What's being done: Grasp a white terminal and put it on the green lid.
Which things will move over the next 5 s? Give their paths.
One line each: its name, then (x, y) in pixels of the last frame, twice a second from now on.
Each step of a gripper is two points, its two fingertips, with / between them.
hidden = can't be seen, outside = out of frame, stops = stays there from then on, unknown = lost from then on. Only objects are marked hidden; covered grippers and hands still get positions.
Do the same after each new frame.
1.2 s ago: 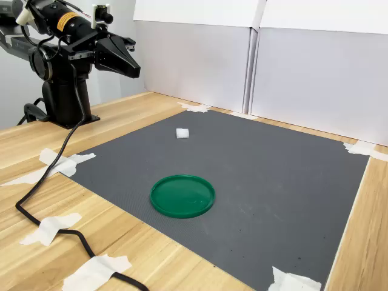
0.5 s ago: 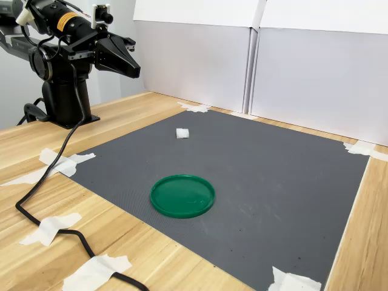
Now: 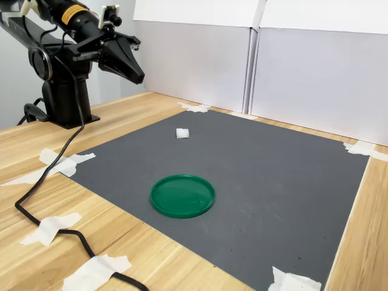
black robot gripper: (139, 79)/(142, 78) (155, 64)/(157, 63) (142, 73)/(144, 73) (150, 74)/(157, 76) (163, 76)/(175, 81) (168, 93)/(178, 101) (171, 111)/(182, 120) (177, 120)/(188, 129) (178, 125)/(189, 136) (179, 127)/(189, 137) (180, 128)/(187, 136)

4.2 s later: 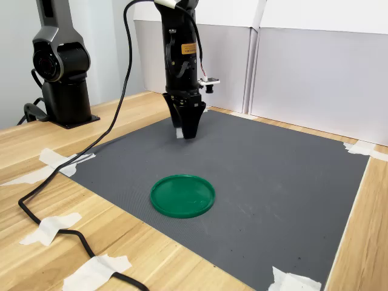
white cube terminal: (182, 133) (182, 133) (182, 133) (185, 127) (190, 106) (166, 130) (173, 170) (181, 188) (185, 190) stops
black robot gripper: (178, 127)/(190, 138) (179, 128)/(188, 137) (180, 129)/(187, 136) (184, 124)/(189, 129) (190, 103)/(194, 108) (166, 127)/(168, 133) (174, 167)/(176, 175) (182, 184)/(184, 194) (195, 129)/(198, 138) (188, 89)/(191, 95) (165, 85)/(169, 86)

